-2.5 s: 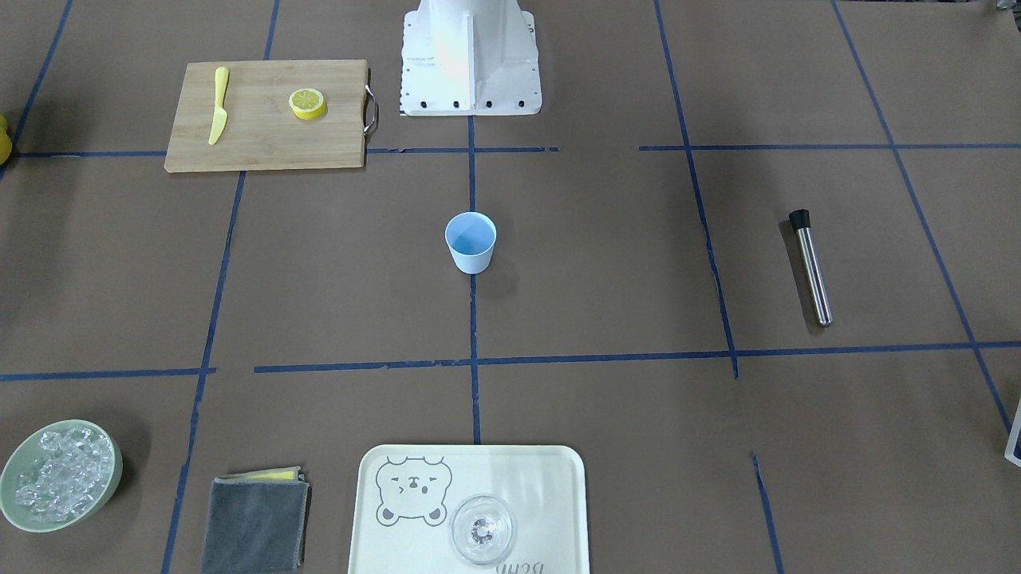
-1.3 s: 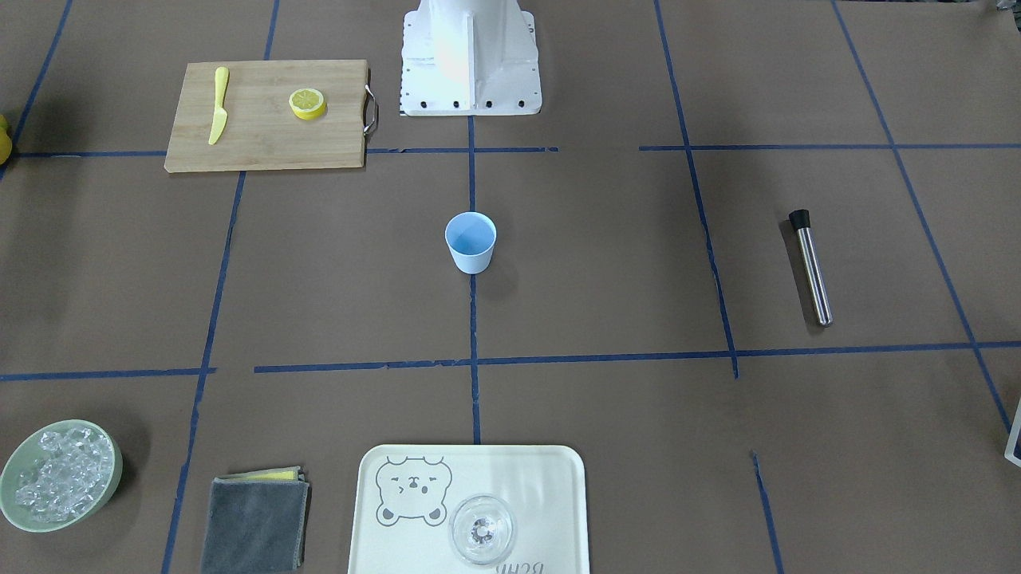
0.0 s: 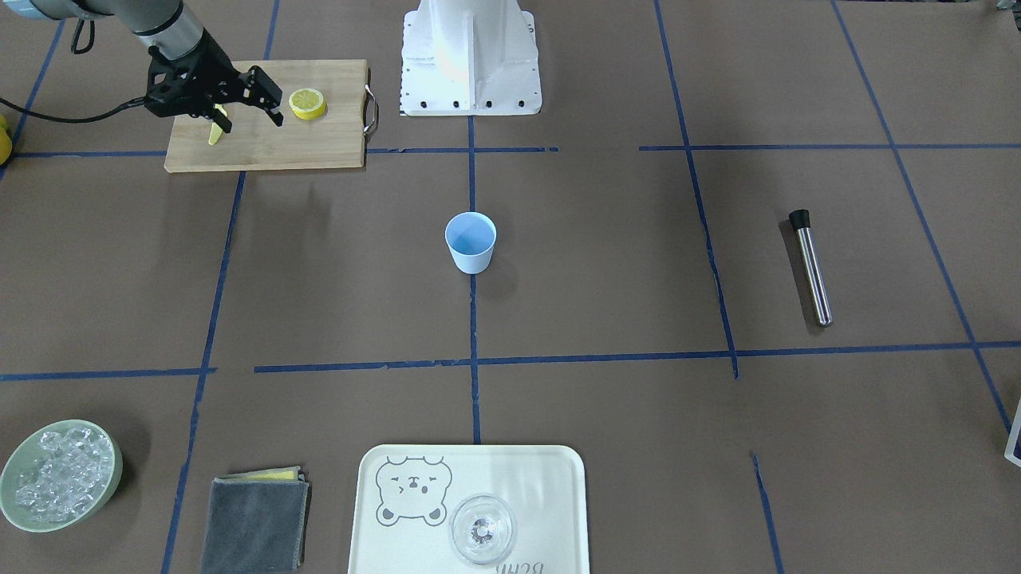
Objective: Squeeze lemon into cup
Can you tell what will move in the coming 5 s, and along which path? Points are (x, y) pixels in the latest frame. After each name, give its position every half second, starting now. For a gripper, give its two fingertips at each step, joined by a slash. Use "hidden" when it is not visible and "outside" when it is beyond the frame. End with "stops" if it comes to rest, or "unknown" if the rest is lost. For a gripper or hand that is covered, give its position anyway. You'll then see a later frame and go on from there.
yellow lemon slice: (306, 102) (306, 102) (306, 102) (306, 102) (306, 102) (306, 102) (306, 102) (306, 102) (308, 99) (311, 91) (331, 102)
robot's right gripper: (281, 122)/(234, 129) (349, 84)/(300, 83) (353, 90)/(304, 85) (337, 101)/(288, 95) (335, 110)/(286, 102) (333, 113)/(284, 104) (330, 112)/(286, 104) (329, 110)/(286, 102) (325, 109)/(293, 103) (325, 105)/(298, 100) (333, 94)/(305, 89)

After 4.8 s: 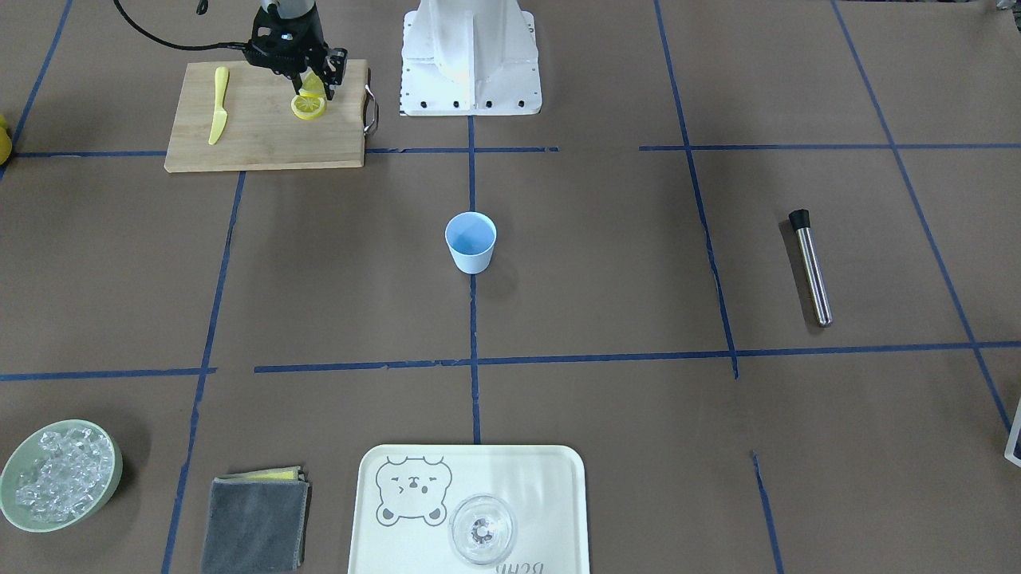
yellow lemon slice: (313, 86) (355, 123) (397, 159) (429, 191) (450, 217) (463, 232) (466, 237) (469, 241) stops
robot's left gripper: outside outside outside outside outside outside outside outside outside/(975, 190) (921, 267)/(866, 257) (863, 297)/(810, 289)
robot's right gripper: (329, 97)/(301, 93) (348, 99)/(320, 95) (405, 149)/(376, 144) (471, 219)/(440, 210) (487, 243)/(455, 233) (480, 234)/(448, 223) (484, 230)/(450, 219) (487, 228)/(445, 215) (394, 217)/(342, 206) (238, 231)/(178, 226) (197, 226)/(136, 223)

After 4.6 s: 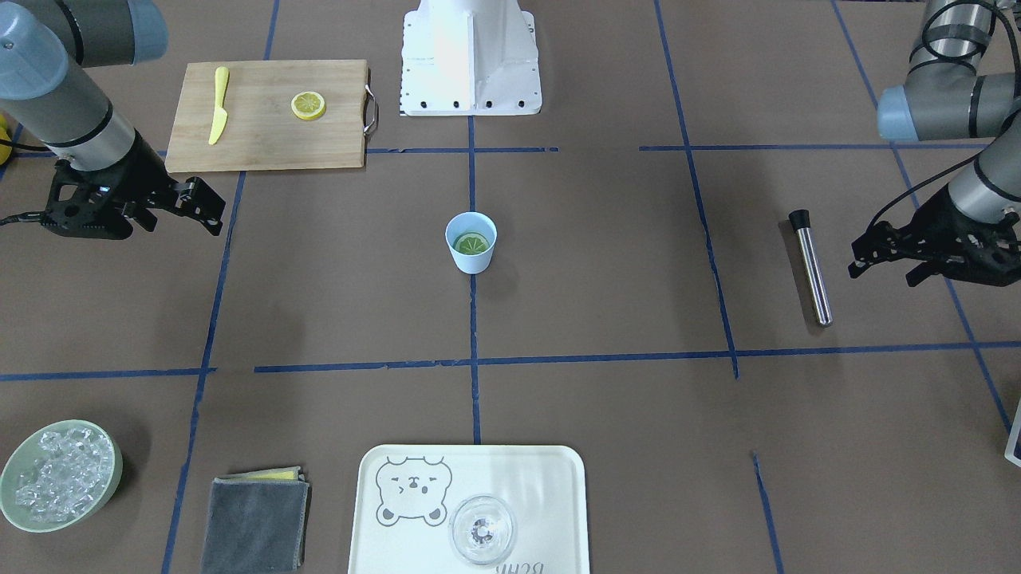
steel muddler with black tip: (810, 268) (812, 267) (813, 267) (795, 263) (692, 247) (590, 231) (516, 220) (458, 212) (455, 219) (455, 227) (458, 236)
robot's left gripper: (905, 282)/(851, 273) (854, 298)/(801, 291) (838, 299)/(805, 295) (814, 294)/(797, 290) (739, 264)/(720, 256) (598, 248)/(577, 235) (505, 235)/(484, 222) (455, 219)/(435, 208) (450, 226)/(431, 217) (453, 237)/(435, 228) (456, 247)/(438, 238)
robot's right gripper: (216, 230)/(156, 226) (194, 225)/(134, 222) (195, 222)/(135, 220) (197, 215)/(137, 214) (190, 208)/(131, 207) (185, 206)/(124, 204) (166, 211)/(106, 207) (157, 211)/(96, 207) stops

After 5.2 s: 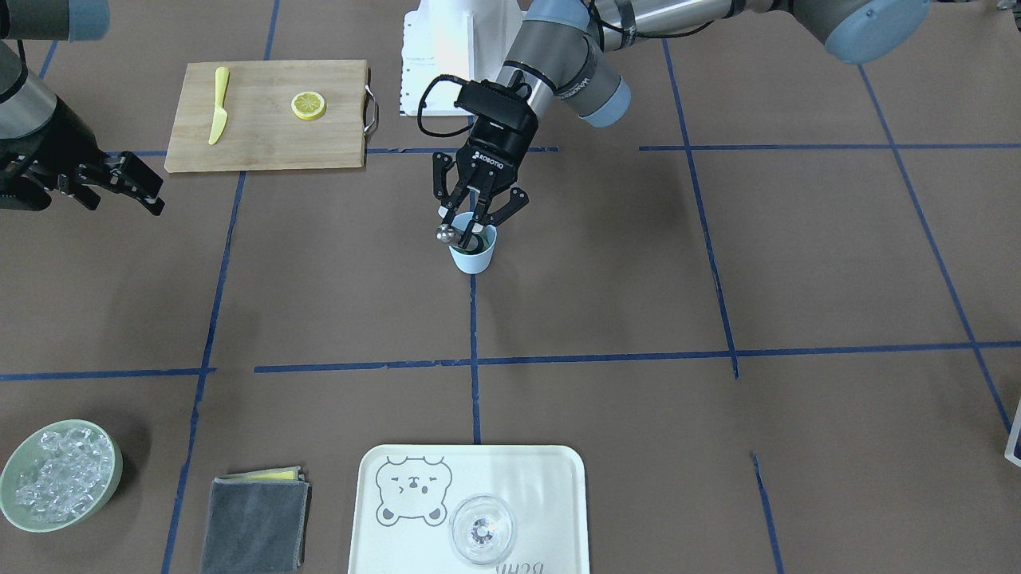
steel muddler with black tip: (459, 239) (456, 229) (452, 220) (449, 210) (489, 213) (533, 218) (615, 225) (716, 234) (807, 241) (815, 239) (815, 239)
robot's left gripper: (457, 249)/(440, 240) (460, 253)/(443, 245) (462, 254)/(445, 246) (443, 221)/(425, 211) (457, 191)/(435, 181) (515, 214)/(498, 203) (648, 269)/(630, 260) (788, 271)/(770, 268) (822, 269)/(806, 271) stops

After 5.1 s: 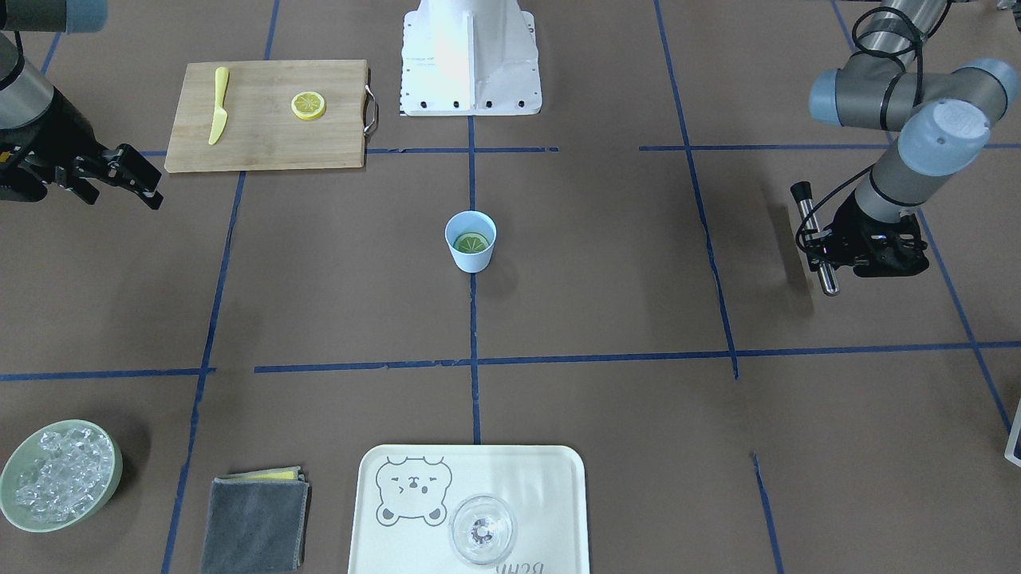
robot's left gripper: (828, 267)/(811, 267) (823, 268)/(807, 268) (820, 271)/(804, 271) (827, 270)/(792, 271) (836, 262)/(784, 259) (978, 261)/(912, 246) outside outside outside outside outside
robot's right gripper: (157, 204)/(97, 199) (157, 204)/(97, 199) (157, 204)/(97, 199) (158, 203)/(98, 199) (156, 204)/(96, 199) (86, 211)/(19, 213) outside outside stops

